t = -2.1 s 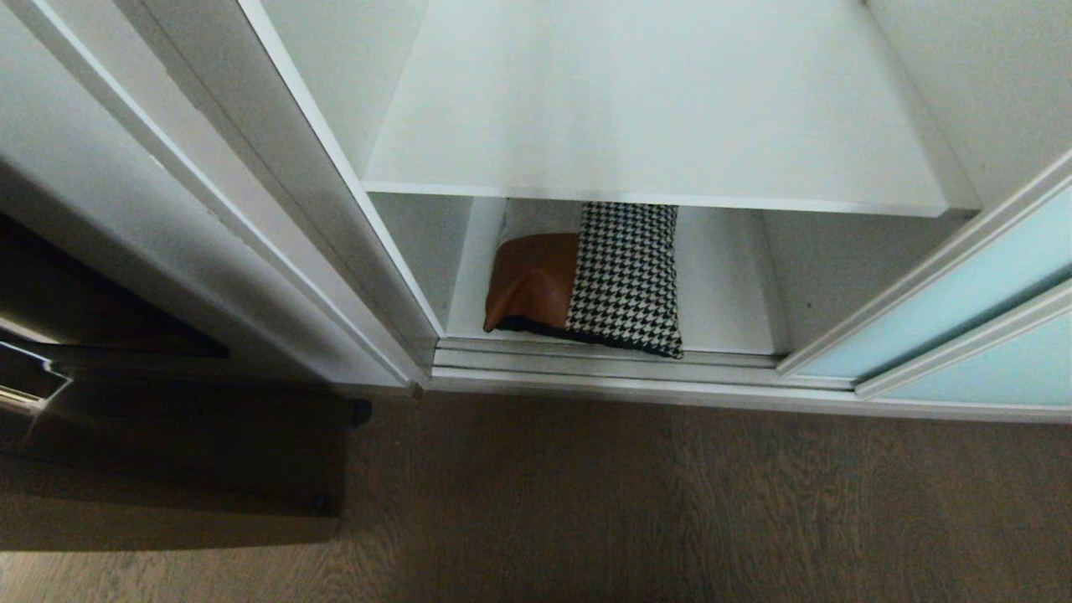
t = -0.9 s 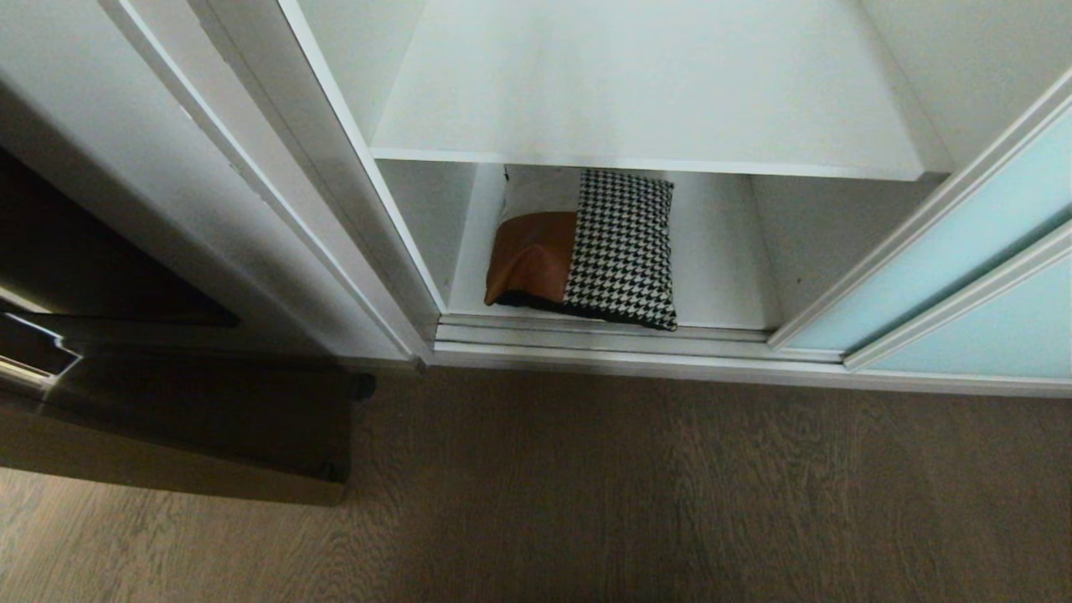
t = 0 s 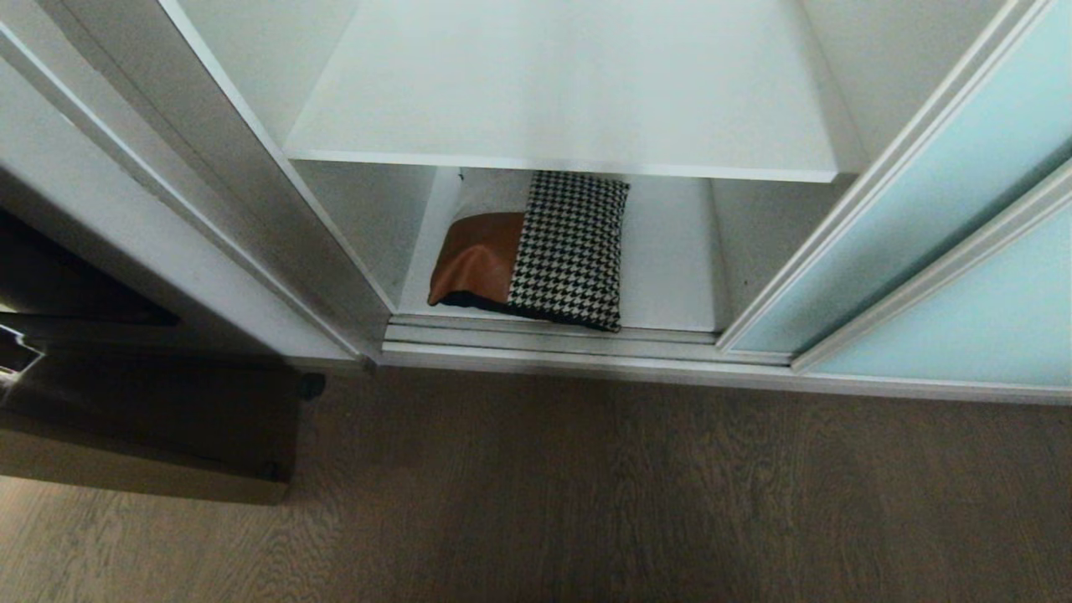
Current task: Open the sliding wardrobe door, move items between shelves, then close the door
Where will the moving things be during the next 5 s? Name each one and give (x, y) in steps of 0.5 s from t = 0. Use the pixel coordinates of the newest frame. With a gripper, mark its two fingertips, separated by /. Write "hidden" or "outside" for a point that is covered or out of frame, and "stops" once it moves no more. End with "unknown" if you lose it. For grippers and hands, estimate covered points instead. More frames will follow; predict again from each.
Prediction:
light blue sliding wardrobe door: (980, 307) (967, 286) stops

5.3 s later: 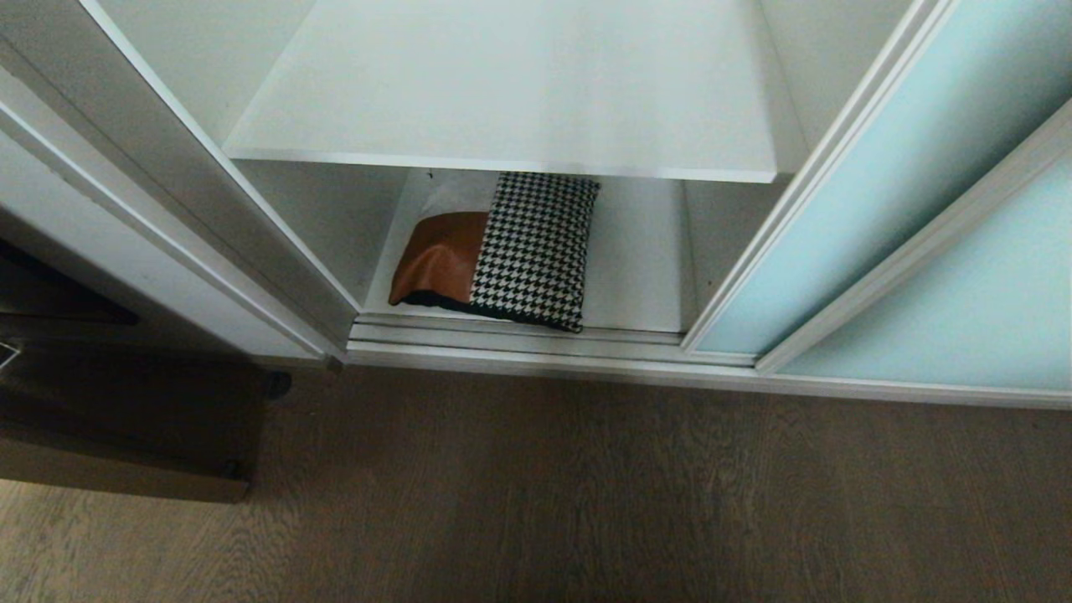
light blue sliding wardrobe door: (967, 286) (967, 286) (967, 286) (967, 286) (967, 285) (965, 283) (962, 275) (956, 260) (951, 248) (947, 239) (943, 231)
robot's right gripper: outside outside outside outside outside (1057, 180)/(1058, 181) (1033, 180)/(1034, 181) (968, 190)/(968, 191) (965, 187)/(966, 188) (975, 173)/(976, 174) (955, 174)/(955, 174)

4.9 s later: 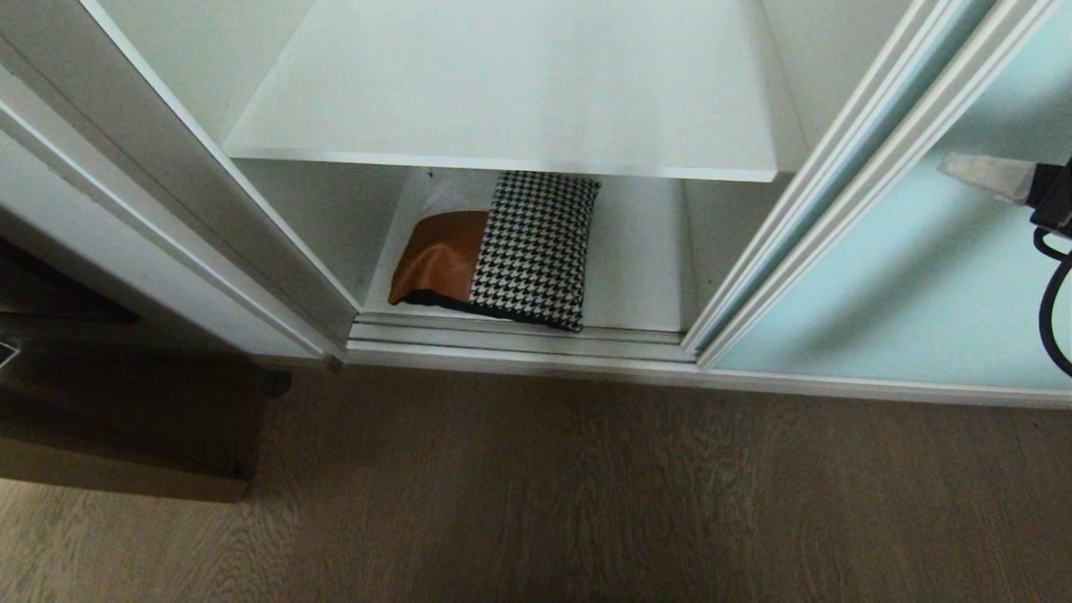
light blue sliding wardrobe door: (943, 231) (943, 231) (943, 231) (939, 227) (931, 219) (910, 208) (877, 197) (849, 193) (834, 190) stops
robot's right gripper: (957, 174)/(958, 174) (941, 177)/(942, 177) (919, 185)/(920, 185) (900, 189)/(901, 189) (877, 183)/(878, 184) (798, 187)/(799, 188) (719, 196)/(720, 197) (762, 192)/(762, 192) (769, 204)/(770, 205) (691, 215)/(692, 215) (631, 207)/(632, 207)

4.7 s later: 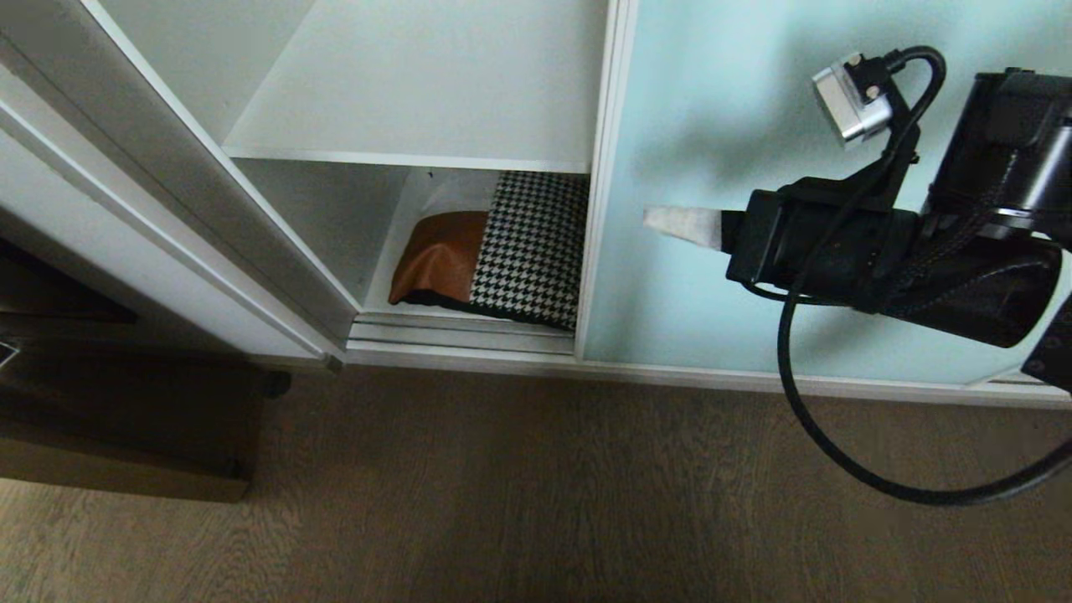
robot's right gripper: (659, 219)/(660, 219) (614, 206)/(615, 206) (621, 211)/(622, 211) (649, 197)/(650, 198) (637, 198)/(638, 198) (582, 206)/(584, 206) (523, 219)/(524, 219) (563, 232)/(564, 232) (786, 212)/(787, 212) outside outside

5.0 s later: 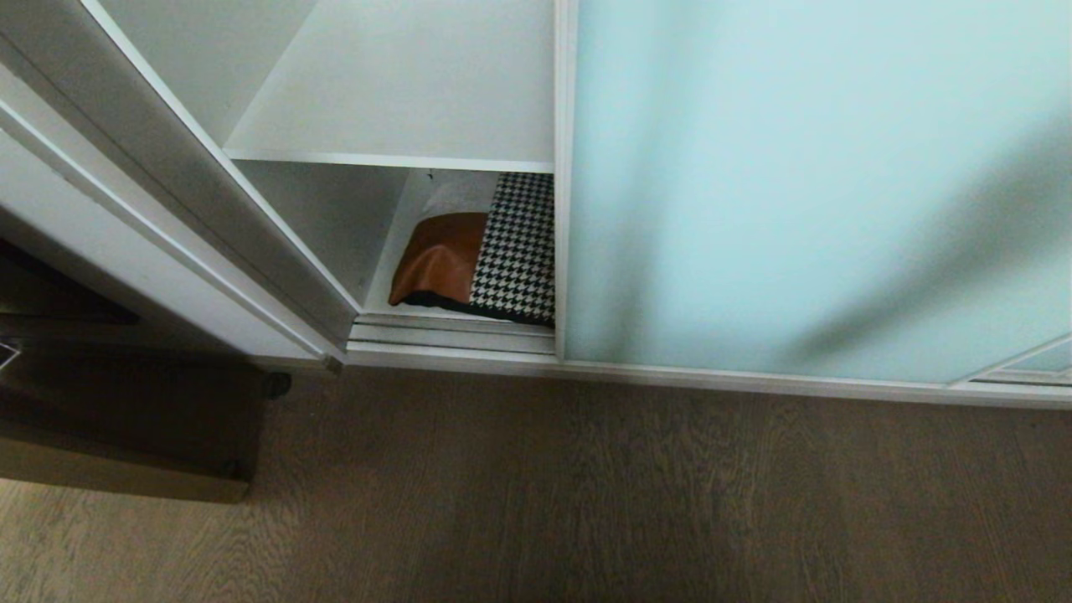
robot's left gripper: outside outside outside outside outside outside outside outside (87, 128)/(87, 128) (486, 168)/(487, 167) (580, 199)/(582, 199)

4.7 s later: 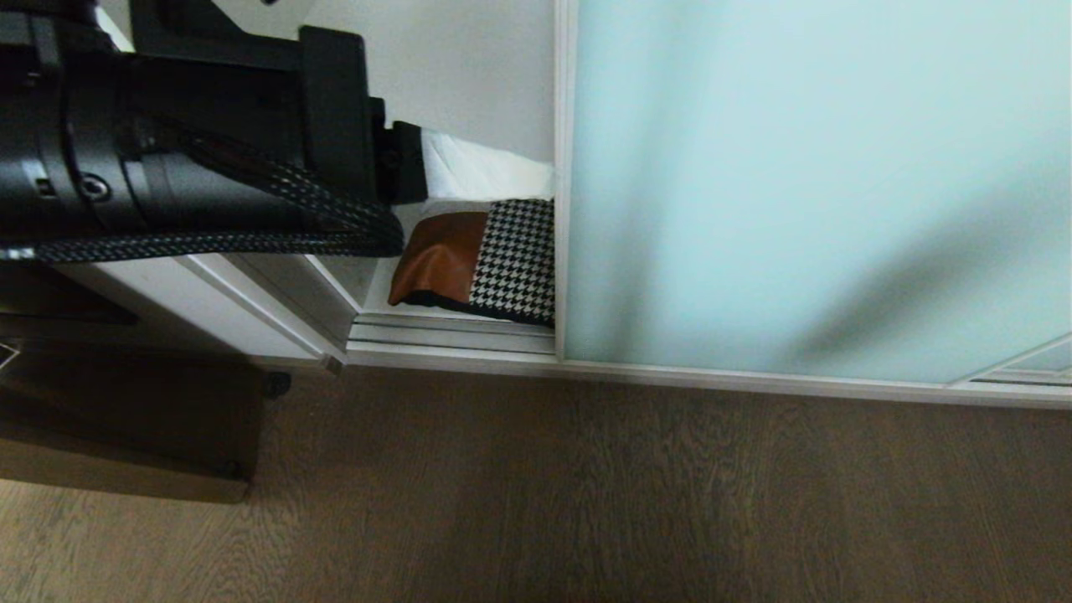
light blue sliding wardrobe door: (812, 188) (812, 188) (812, 188) (812, 188) (812, 188) (812, 188) (811, 187) (805, 185) (790, 183) (770, 179) (750, 176)
robot's left gripper: (540, 178)/(542, 177) (585, 179)/(586, 179) (606, 175)/(608, 175) (595, 173)/(597, 172) (593, 165)/(595, 164) (602, 173)/(603, 173) (580, 175)/(581, 175) (558, 168)/(559, 168) (528, 174)/(530, 174) (503, 169)/(504, 169) (436, 165)/(437, 165)

